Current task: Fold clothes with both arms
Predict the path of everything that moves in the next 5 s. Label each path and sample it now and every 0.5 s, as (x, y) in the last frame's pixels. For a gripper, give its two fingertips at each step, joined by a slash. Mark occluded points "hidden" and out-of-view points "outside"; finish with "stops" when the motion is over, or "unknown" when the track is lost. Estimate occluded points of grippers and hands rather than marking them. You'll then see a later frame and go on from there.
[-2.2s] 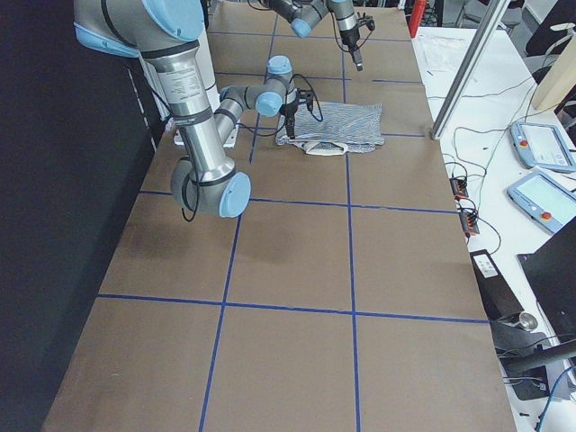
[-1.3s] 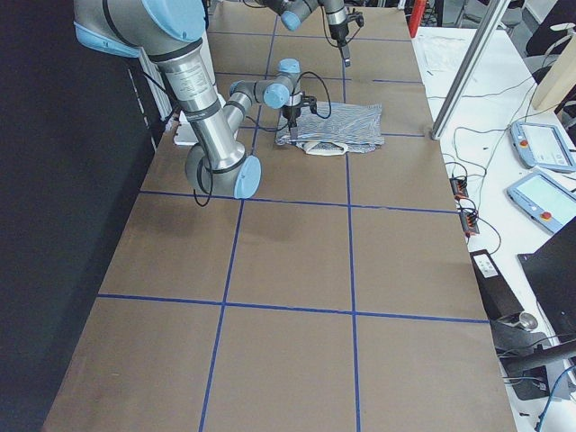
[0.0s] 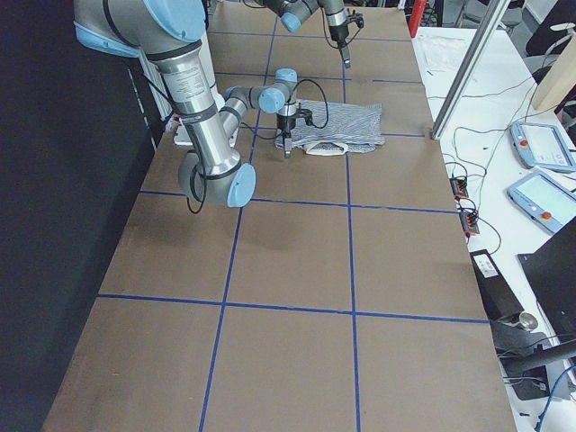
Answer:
robot's right gripper: (285, 147)/(287, 158) (288, 143)/(292, 153) (307, 133)/(311, 144) (309, 133)/(313, 144) (307, 137)/(311, 147) (307, 142)/(311, 152) (304, 160)/(309, 170) (317, 143)/(323, 153) (333, 139)/(339, 149) stops

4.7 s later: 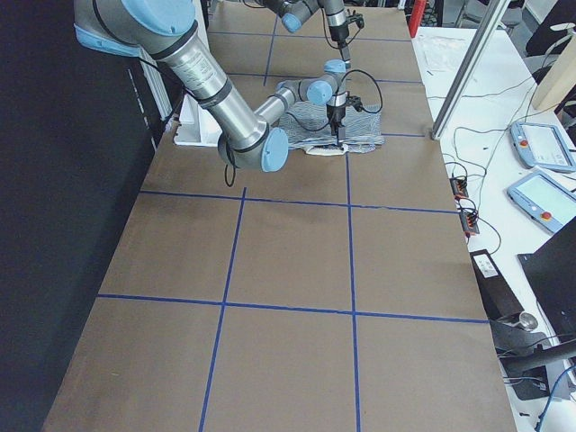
robot's right gripper: (333, 136)/(339, 146) (332, 140)/(338, 150) (333, 142)/(338, 152) (334, 143)/(339, 153) (334, 154)/(341, 165) (340, 160)/(348, 170) (352, 140)/(360, 150) (363, 138)/(370, 148) (366, 140)/(374, 150) (369, 145)/(377, 155) (384, 157)/(394, 166)

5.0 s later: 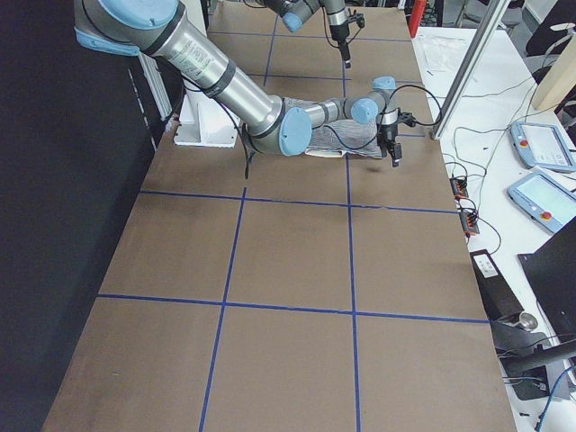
robot's left gripper: (344, 61)/(347, 69) (342, 61)/(345, 69) (316, 66)/(323, 71) (287, 89)/(297, 96) (282, 92)/(292, 100) (282, 97)/(291, 104) (282, 98)/(290, 104) (284, 100)/(289, 104) (286, 102)/(286, 102) (284, 96)/(284, 96) (283, 95)/(283, 95)
robot's right gripper: (384, 157)/(394, 166) (380, 139)/(390, 150) (352, 124)/(357, 140) (332, 121)/(332, 137) (328, 120)/(327, 136) (328, 119)/(327, 136) (328, 119)/(326, 136) (328, 119)/(326, 136) (327, 120)/(326, 137) (319, 120)/(315, 137) (294, 119)/(283, 133)

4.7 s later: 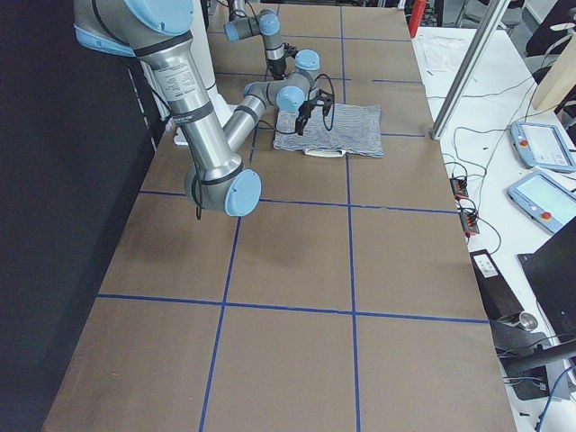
striped shirt: (328, 130) (328, 129) (328, 128) (328, 128) (328, 128) (327, 128) (327, 128) (326, 128) (324, 127) (314, 126) (304, 124)
robot's left gripper: (283, 95)/(283, 95) (283, 95)/(283, 95) (282, 95)/(283, 96) (282, 95)/(283, 95) (282, 95)/(283, 95) (282, 95)/(283, 95) (282, 95)/(283, 95) (282, 95)/(283, 95) (282, 94)/(282, 95) (266, 91)/(267, 91) (253, 87)/(253, 87)
robot's right gripper: (307, 119)/(300, 135) (287, 121)/(273, 134) (285, 126)/(271, 137) (288, 128)/(273, 137) (288, 132)/(273, 141) (288, 134)/(272, 143) (284, 137)/(276, 142) (281, 138)/(279, 139) (280, 133)/(279, 134) (269, 133)/(268, 133) (261, 128)/(260, 129)

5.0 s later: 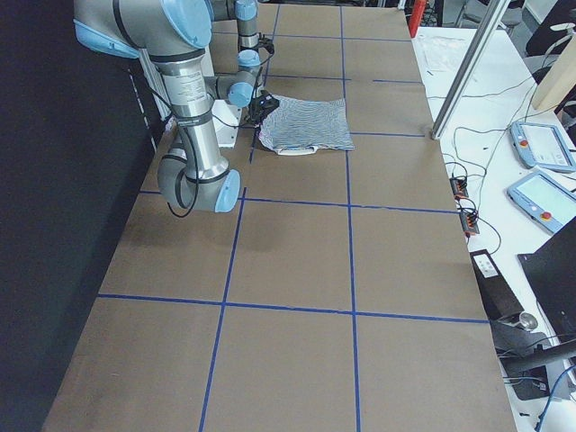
striped shirt: (304, 124) (311, 123) (318, 122) (322, 122) (325, 124) (327, 124) stops
robot's left gripper: (253, 87)/(253, 87) (280, 80)/(281, 80) (310, 77)/(311, 77) (317, 81)/(317, 81) (329, 86)/(330, 87) (369, 72)/(380, 78) (366, 63)/(377, 70) (355, 40)/(360, 49) outside/(360, 9) outside outside
robot's right gripper: (261, 128)/(260, 129) (287, 119)/(286, 119) (320, 114)/(319, 115) (337, 118)/(336, 119) (345, 123)/(344, 124) (367, 125)/(360, 133) (375, 120)/(365, 135) (370, 134)/(364, 151) (361, 192)/(365, 215) (319, 260)/(326, 290) (311, 262)/(318, 293)

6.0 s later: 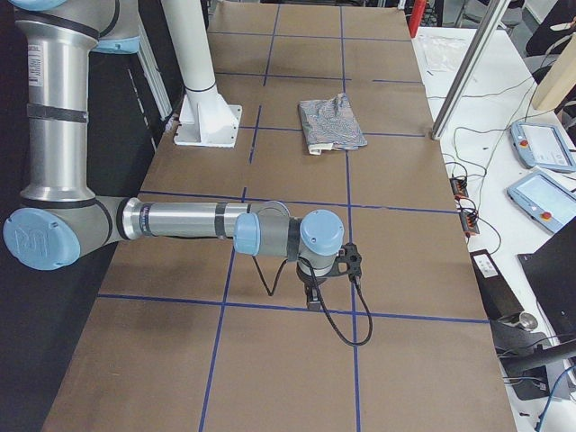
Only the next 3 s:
robot's right gripper: (307, 271)/(310, 303) (309, 273)/(311, 306) (317, 263)/(317, 295) (317, 261)/(318, 292) stops

